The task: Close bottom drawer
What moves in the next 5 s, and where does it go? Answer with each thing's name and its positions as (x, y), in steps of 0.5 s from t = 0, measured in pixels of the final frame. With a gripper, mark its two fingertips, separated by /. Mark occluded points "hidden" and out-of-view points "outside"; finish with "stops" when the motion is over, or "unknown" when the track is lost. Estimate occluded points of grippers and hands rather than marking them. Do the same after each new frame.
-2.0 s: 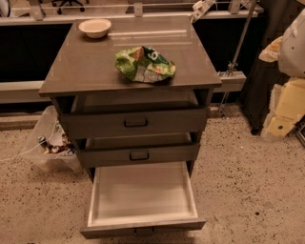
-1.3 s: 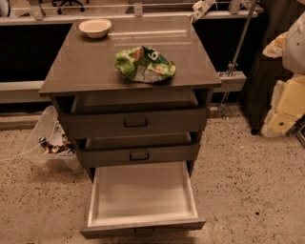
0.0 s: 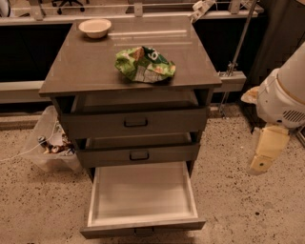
robot gripper with yellow fingers: (243, 99)/(254, 172) (239, 102)/(250, 174) (234, 106)/(245, 176) (229, 124)/(238, 191) (225, 136)/(233, 202) (222, 145)/(231, 210) (220, 153)/(231, 218) (217, 160)/(228, 220) (211, 179)/(220, 224) (208, 203)/(214, 224) (209, 216)/(213, 224)

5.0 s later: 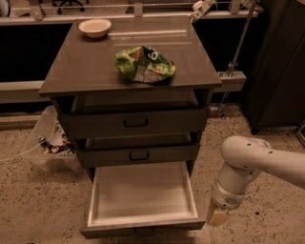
robot gripper with yellow fingers: (209, 216)/(213, 224) (208, 217)/(211, 224) (207, 227)/(210, 234) (209, 240)/(211, 241) (206, 242)/(208, 242) (202, 242)/(204, 242) (197, 242)/(199, 242) (196, 238)/(198, 242) (193, 226)/(195, 233) (192, 229)/(194, 235) (190, 236)/(192, 242)

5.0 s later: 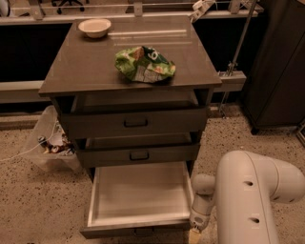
robot gripper with yellow fingers: (190, 236)/(192, 242) (191, 237)/(193, 242) (193, 239)/(194, 242) (191, 240)/(193, 242) (190, 239)/(192, 242) (189, 237)/(191, 242) (186, 237)/(188, 242) (182, 236)/(184, 242) (180, 235)/(182, 241) stops

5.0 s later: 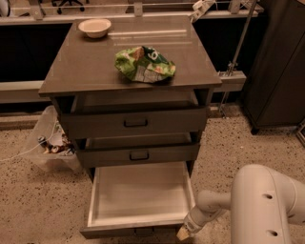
grey drawer with black handle: (142, 198) (142, 195) (142, 191) (142, 190) (142, 188) (142, 183) (142, 181) (141, 178) (141, 176) (141, 173) (141, 170)
robot gripper with yellow fingers: (179, 234)/(180, 239) (177, 229)/(179, 233) (176, 225)/(178, 230) (177, 226)/(179, 230) (179, 223)/(181, 227) (178, 218)/(180, 222) (176, 209)/(178, 213) (176, 205)/(178, 209) (176, 202)/(178, 206) (177, 199)/(179, 204) (177, 195)/(179, 200)

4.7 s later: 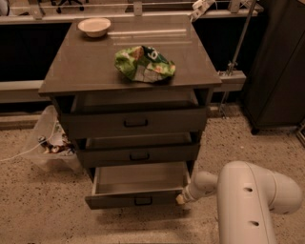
grey drawer with black handle: (141, 173) (141, 169) (141, 166) (141, 164) (141, 162) (141, 160) (140, 158) (140, 157) stops
robot gripper with yellow fingers: (177, 198)/(179, 203) (177, 194)/(179, 199) (178, 190)/(180, 194) (178, 186)/(180, 191) (179, 183)/(181, 188) (179, 181)/(181, 185) (179, 178)/(182, 183) (178, 177)/(181, 183) (177, 177)/(179, 182) stops

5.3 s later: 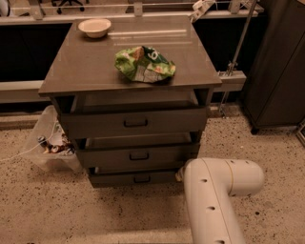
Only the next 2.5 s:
robot gripper with yellow fingers: (176, 175)/(178, 180) (176, 175)/(178, 180) (176, 175)/(179, 180) (180, 177)/(183, 182) (184, 180)/(186, 185) (184, 180)/(186, 185)

